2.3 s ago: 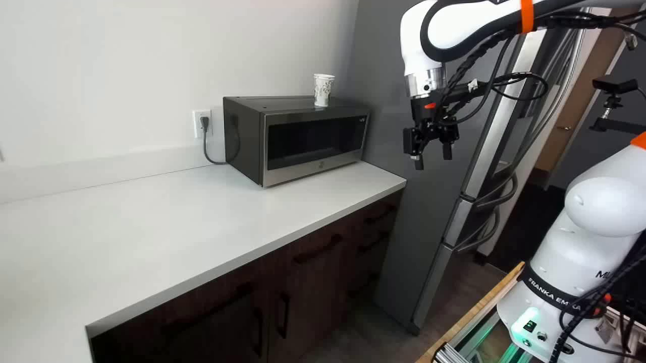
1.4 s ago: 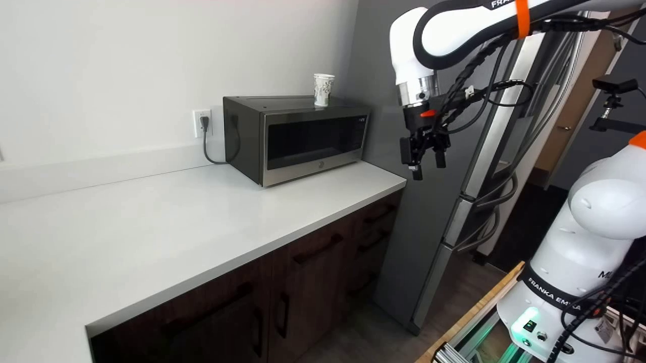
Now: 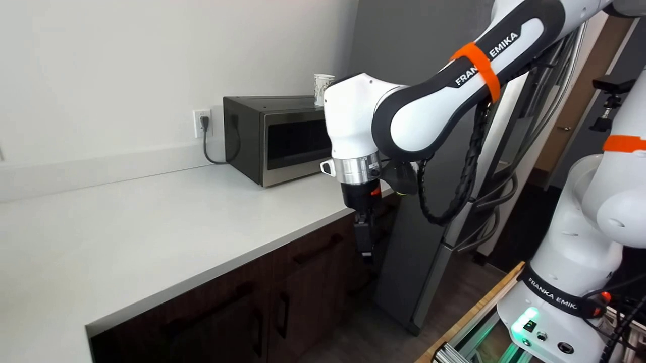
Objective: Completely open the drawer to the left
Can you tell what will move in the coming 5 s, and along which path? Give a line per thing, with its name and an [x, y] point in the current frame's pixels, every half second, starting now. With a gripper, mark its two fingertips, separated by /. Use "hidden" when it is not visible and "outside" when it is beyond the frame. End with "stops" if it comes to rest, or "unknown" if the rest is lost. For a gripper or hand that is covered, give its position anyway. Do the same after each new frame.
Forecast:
gripper: [371, 236]/[370, 261] [321, 260]/[329, 286] [277, 282]/[294, 309] [237, 280]/[258, 305] [237, 278]/[258, 303] [231, 280]/[253, 306] [235, 283]/[255, 311] [239, 293]/[260, 320] [237, 291]/[257, 318] [237, 291]/[258, 317] [231, 296]/[253, 322]

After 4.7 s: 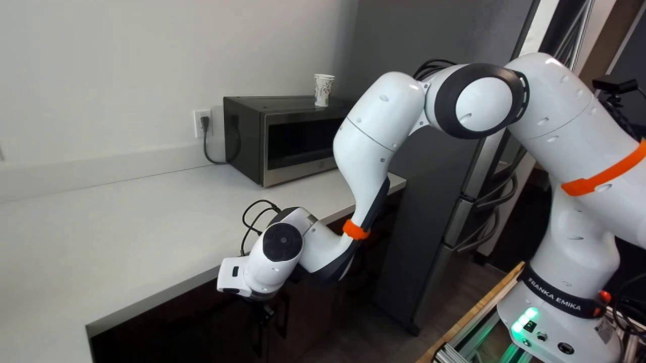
dark wooden drawer with white interior: [196, 309] [196, 309] [196, 309] [196, 309] [200, 311] [205, 314] stops
gripper: [235, 292]/[256, 318] [230, 300]/[251, 325] [224, 298]/[245, 323] [231, 299]/[250, 324] [232, 313]/[251, 341] [236, 325]/[254, 355] [238, 327]/[257, 358] [215, 330]/[241, 362] [190, 303]/[213, 342] [195, 268]/[210, 308] [209, 250]/[215, 286]

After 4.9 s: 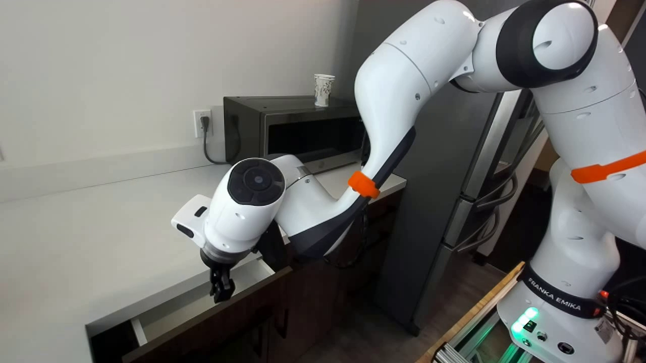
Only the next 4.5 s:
dark wooden drawer with white interior: [208, 317] [208, 317] [208, 317] [208, 317] [208, 317] [210, 318] [219, 322] [230, 326] stops
gripper: [206, 253]/[214, 291] [227, 258]/[227, 274] [234, 272]/[234, 272] [241, 279]/[241, 280] [242, 282]/[242, 282] [239, 289]/[239, 289] [239, 312]/[239, 313] [258, 346]/[258, 347] [266, 353]/[266, 354] [249, 269]/[247, 281]

